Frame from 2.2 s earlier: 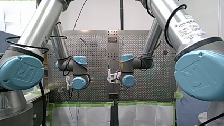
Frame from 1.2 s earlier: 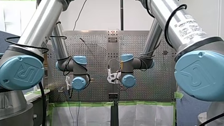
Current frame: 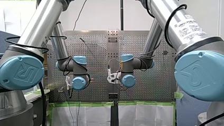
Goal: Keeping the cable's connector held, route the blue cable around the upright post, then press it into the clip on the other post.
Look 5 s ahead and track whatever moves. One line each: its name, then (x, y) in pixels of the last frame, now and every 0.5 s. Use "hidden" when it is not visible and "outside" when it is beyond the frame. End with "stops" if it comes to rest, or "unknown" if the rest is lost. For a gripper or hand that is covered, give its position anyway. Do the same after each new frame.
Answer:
blue cable with connector: (79, 99) (79, 99) (79, 99) (79, 100) (79, 100) (79, 97) (80, 94) (81, 88) (82, 81) (79, 76) (76, 73)
robot's left gripper: (88, 77) (88, 77) (88, 77) (88, 77) (88, 77) (86, 77) (87, 71) (90, 59) (89, 46) (86, 38) (81, 32)
robot's right gripper: (120, 74) (120, 74) (120, 74) (120, 82) (121, 85) (122, 79) (118, 63) (114, 54) (112, 49) (110, 44) (108, 36)

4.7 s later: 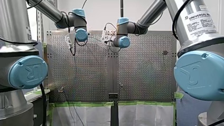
blue cable with connector: (77, 74) (75, 73) (73, 71) (70, 70) (69, 70) (69, 72) (69, 74) (70, 76) (72, 77) (78, 78) (84, 79)
robot's left gripper: (84, 36) (79, 31) (77, 30) (71, 28) (72, 33) (73, 38) (75, 45) (77, 48) (78, 48) (79, 49) (80, 53)
robot's right gripper: (109, 41) (108, 33) (107, 33) (106, 35) (106, 34) (107, 39) (106, 47) (106, 56) (105, 64) (106, 70) (107, 82)

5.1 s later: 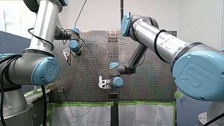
blue cable with connector: (86, 79) (85, 79) (86, 78) (87, 78) (87, 78) (87, 77) (87, 76) (87, 75) (88, 75) (88, 75) (89, 75)
robot's right gripper: (107, 85) (109, 98) (114, 106) (119, 108) (125, 109) (129, 113) (130, 111) stops

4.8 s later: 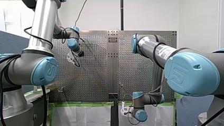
robot's left gripper: (83, 54) (79, 53) (79, 53) (79, 50) (76, 48) (74, 46) (75, 45) (75, 42) (74, 37) (76, 31) (78, 25)

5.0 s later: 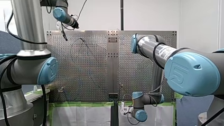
robot's left gripper: (78, 25) (77, 24) (75, 29) (79, 31) (79, 31) (76, 31) (75, 31) (85, 36) (92, 37) (92, 44) (92, 47)

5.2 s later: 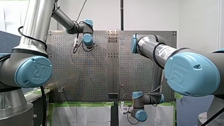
robot's left gripper: (91, 45) (91, 47) (92, 50) (91, 54) (89, 54) (88, 57) (89, 61) (90, 67) (92, 74) (92, 80) (92, 83)

